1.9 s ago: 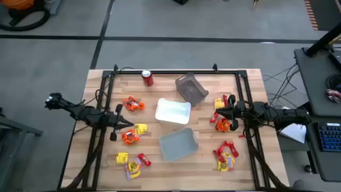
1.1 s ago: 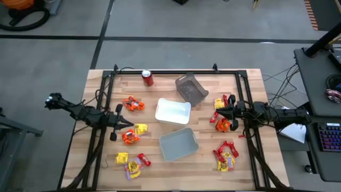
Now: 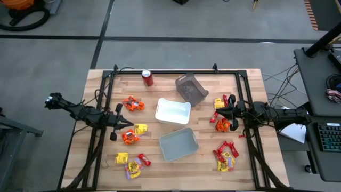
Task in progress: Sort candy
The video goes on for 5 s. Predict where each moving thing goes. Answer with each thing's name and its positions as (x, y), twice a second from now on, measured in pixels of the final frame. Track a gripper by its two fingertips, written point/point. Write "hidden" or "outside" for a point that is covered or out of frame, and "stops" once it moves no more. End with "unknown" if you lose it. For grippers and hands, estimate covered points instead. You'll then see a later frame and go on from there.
red candy bar: (214, 117) (214, 117) (214, 117) (214, 117) hidden hidden hidden (205, 111) (191, 127) (184, 135) (183, 137)
robot's left gripper: (134, 125)/(134, 125) (128, 117)/(128, 117) (135, 116)/(135, 116) (138, 114)/(138, 114) (138, 111)/(138, 111) stops
robot's right gripper: (215, 112)/(215, 112) (215, 111)/(215, 110) (213, 110)/(213, 110) (213, 115)/(213, 115) (216, 116)/(218, 116) (212, 119)/(218, 118) (214, 118)/(214, 118) (209, 115)/(209, 115) (189, 128)/(189, 128) (186, 137)/(186, 136) (183, 139)/(183, 134)

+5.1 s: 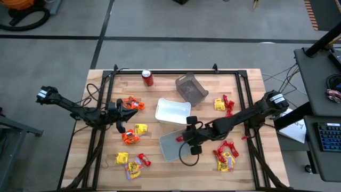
orange candy packet: (138, 106) (138, 106) (138, 106) hidden hidden hidden hidden hidden (166, 111) (169, 112) (169, 114)
robot's left gripper: (138, 111)/(138, 111) (143, 119)/(143, 119) (136, 112)/(137, 115) (139, 106)/(140, 111) (138, 104)/(140, 109) (139, 107)/(140, 108) (141, 105)/(141, 105) (153, 103)/(153, 103) (166, 112)/(166, 112) (169, 115)/(169, 115) (168, 111)/(169, 113)
robot's right gripper: (184, 139)/(183, 133) (191, 136)/(191, 131) (190, 136)/(190, 131) (190, 136)/(190, 131) (190, 136)/(190, 131) (191, 137)/(191, 132) (191, 139)/(191, 134) (191, 138)/(191, 134) stops

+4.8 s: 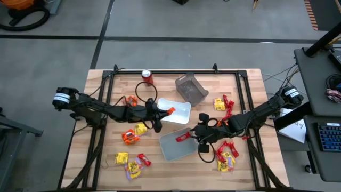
orange candy packet: (170, 111) (168, 118) stops
yellow candy packet: (219, 104) (219, 104) (219, 104) hidden hidden hidden hidden (208, 101) (200, 105) (195, 92) (195, 83)
robot's left gripper: (169, 112)/(169, 113) (168, 110)/(169, 114) (157, 104)/(158, 109) (152, 102)/(152, 107) (149, 96)/(150, 100) (150, 93)/(151, 97) (150, 93)/(151, 97) (153, 95)/(154, 99) (157, 96)/(158, 99) (152, 104)/(152, 108) (151, 111)/(151, 115)
robot's right gripper: (190, 136)/(190, 132) (190, 136)/(190, 131) (206, 118)/(209, 115) (216, 107)/(222, 104) (215, 106)/(222, 105) (216, 106)/(222, 106) (216, 106)/(217, 106) (211, 105)/(211, 104) (199, 110)/(199, 110) (199, 92)/(199, 92) (199, 81)/(200, 81)

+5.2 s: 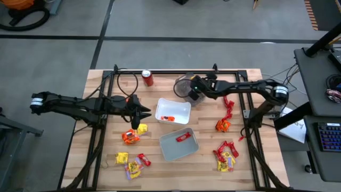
orange candy packet: (128, 135) (128, 135) (128, 135) (128, 135) (128, 135) hidden hidden hidden (146, 118) (165, 105) (170, 104)
robot's left gripper: (150, 111)/(151, 114) (150, 110)/(151, 113) (148, 112)/(149, 115) (143, 125)/(143, 131) (125, 133)/(128, 138) (124, 132)/(128, 137) (126, 134)/(127, 136) (130, 135)/(130, 135) (147, 114)/(147, 114) (169, 100)/(169, 101) (167, 107)/(167, 107)
robot's right gripper: (197, 82)/(197, 82) (191, 86)/(194, 82) (188, 95)/(191, 90) (189, 111)/(191, 106) (189, 115)/(191, 109) (189, 115)/(191, 109) (189, 115)/(191, 109) (192, 116)/(193, 110) (194, 116)/(195, 110) (197, 115)/(199, 109) (197, 99)/(199, 93)

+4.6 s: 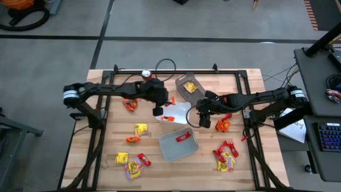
orange candy packet: (169, 102) (171, 104) (173, 106) stops
red candy bar: (233, 149) (233, 149) (233, 149) (233, 149) (233, 149) (233, 149) (233, 150) (233, 151) (234, 152) (232, 149) (210, 144)
robot's left gripper: (169, 102)/(169, 102) (167, 107)/(167, 107) (167, 105)/(167, 108) (167, 104)/(167, 108) (163, 100)/(163, 103) (161, 94)/(161, 97) (163, 93)/(164, 96) (164, 94)/(164, 97) (164, 94)/(164, 97) (164, 95)/(165, 98) (165, 106)/(165, 110)
robot's right gripper: (197, 113)/(198, 107) (198, 97)/(200, 91) (197, 99)/(199, 93) (199, 113)/(201, 109) (211, 130)/(215, 126) (228, 144)/(233, 140) (230, 149)/(235, 146) (229, 148)/(234, 145) (230, 147)/(231, 147) (235, 143)/(235, 143) (212, 135)/(212, 135)

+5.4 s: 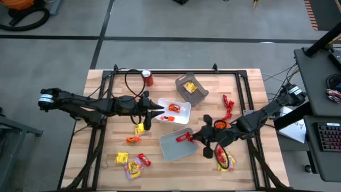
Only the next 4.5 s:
red candy bar: (191, 139) (184, 138) (183, 142) (179, 147) stops
yellow candy packet: (141, 129) (141, 129) hidden (141, 129) hidden hidden hidden (158, 128) (166, 131) (169, 132)
robot's left gripper: (164, 108)/(164, 111) (157, 118)/(157, 121) (148, 127)/(149, 130) (144, 131)/(144, 134) (144, 128)/(145, 135) (143, 129)/(144, 133) (145, 130)/(145, 130) (157, 132)/(157, 132) (167, 134)/(167, 134) (169, 136)/(169, 136)
robot's right gripper: (190, 137)/(190, 137) (184, 140)/(184, 140) (183, 141)/(183, 139) (184, 142)/(183, 135) (187, 140)/(187, 132) (188, 139)/(188, 132) (188, 139)/(188, 132) (173, 134)/(173, 126) (170, 134)/(170, 126) (170, 135)/(170, 134)

